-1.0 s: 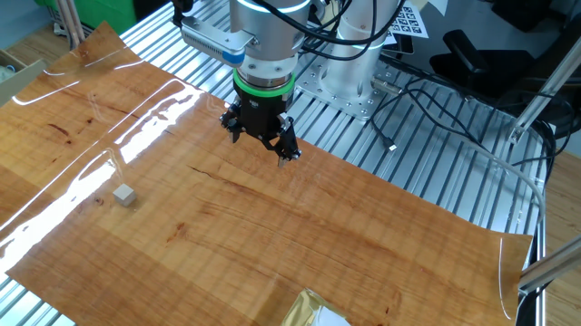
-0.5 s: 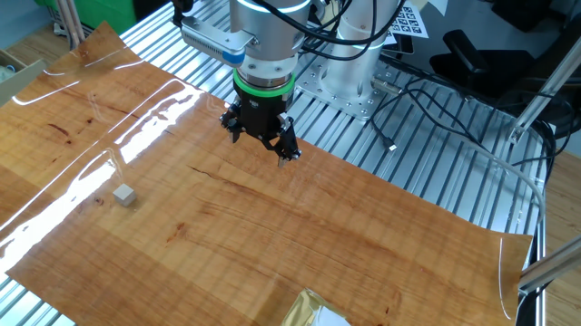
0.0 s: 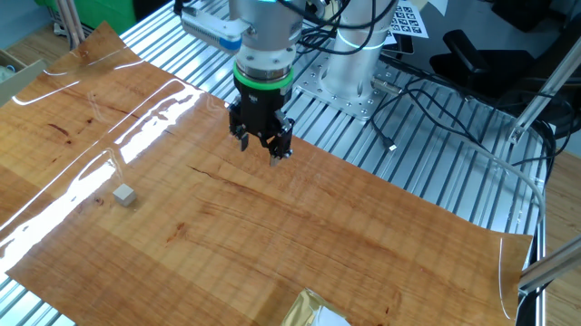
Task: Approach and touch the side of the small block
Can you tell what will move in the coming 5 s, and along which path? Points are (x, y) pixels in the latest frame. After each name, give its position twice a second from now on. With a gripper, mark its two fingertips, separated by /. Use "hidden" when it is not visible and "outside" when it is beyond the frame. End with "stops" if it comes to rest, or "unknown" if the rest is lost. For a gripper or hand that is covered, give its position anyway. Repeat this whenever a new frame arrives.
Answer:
gripper: (275, 162)/(245, 146) (264, 161)/(255, 156) (254, 169)/(254, 169) (237, 188)/(237, 188) (216, 204)/(216, 204) (192, 214)/(192, 214) (176, 212)/(176, 212) (176, 207)/(176, 207) stops

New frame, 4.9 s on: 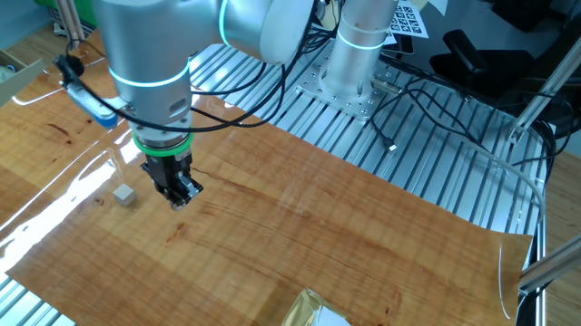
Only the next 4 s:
gripper: (177, 207)/(177, 207) (178, 206)/(178, 206) (176, 206)/(176, 206) (155, 211)/(155, 211) (144, 208)/(144, 208) (135, 205)/(135, 205) (131, 204)/(131, 204) (129, 203)/(129, 203) (135, 204)/(135, 204)

